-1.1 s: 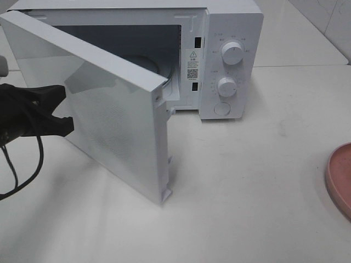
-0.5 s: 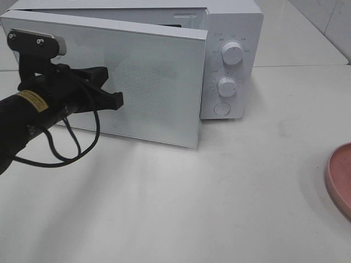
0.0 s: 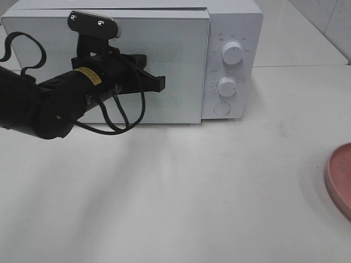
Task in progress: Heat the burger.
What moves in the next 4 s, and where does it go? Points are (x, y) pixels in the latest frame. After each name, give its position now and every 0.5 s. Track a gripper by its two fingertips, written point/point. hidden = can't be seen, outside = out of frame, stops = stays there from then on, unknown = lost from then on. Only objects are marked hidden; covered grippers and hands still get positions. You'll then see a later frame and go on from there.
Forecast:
black robot gripper: (145, 60)/(163, 83) (162, 65)/(180, 85) (141, 82)/(159, 98) outside outside outside outside outside outside

